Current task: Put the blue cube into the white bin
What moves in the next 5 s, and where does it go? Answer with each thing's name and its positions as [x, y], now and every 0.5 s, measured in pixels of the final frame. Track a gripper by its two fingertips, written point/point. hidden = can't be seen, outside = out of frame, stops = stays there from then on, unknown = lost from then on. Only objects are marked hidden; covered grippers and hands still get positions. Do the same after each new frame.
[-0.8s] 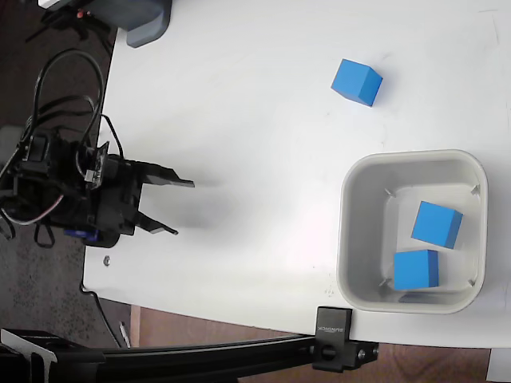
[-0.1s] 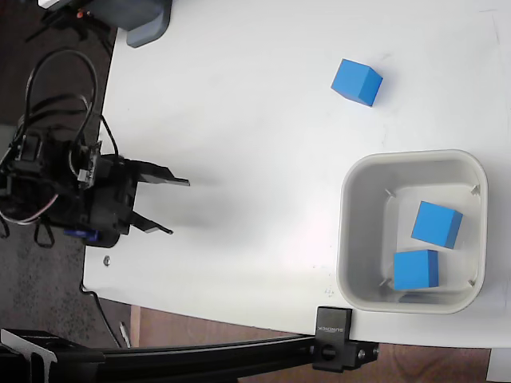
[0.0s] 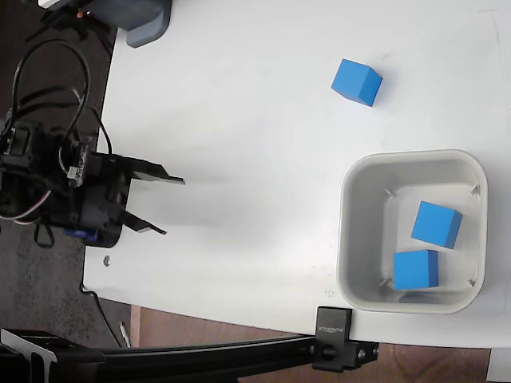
blue cube: [357, 82] [357, 82] [357, 82] [357, 82] [357, 82] [357, 82] [357, 82] [357, 82] [357, 82] [349, 87] [341, 139]
black robot gripper: [184, 181]/[165, 233] [257, 117]/[232, 170] [325, 56]/[297, 110] [351, 43]/[323, 93] [359, 38]/[332, 88] [362, 44]/[336, 94] [364, 53]/[339, 101] [367, 60]/[342, 108] [370, 63]/[349, 108] [364, 68]/[347, 109] [358, 118]/[340, 164]

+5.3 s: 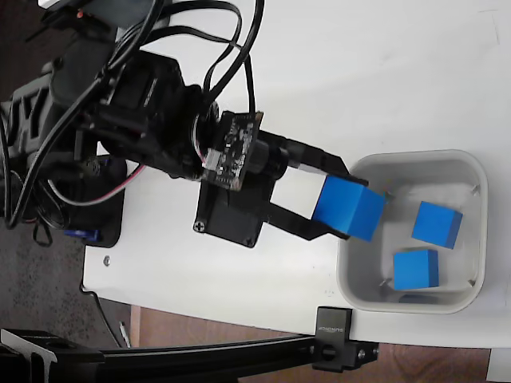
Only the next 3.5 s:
blue cube: [349, 207] [398, 214] stops
blue cube: [437, 225] [453, 223] stops
black robot gripper: [368, 184]/[348, 238] [325, 184]/[292, 254] [200, 155]/[188, 210] [193, 186]/[180, 236] [194, 192]/[179, 242] [194, 189]/[180, 239] stops

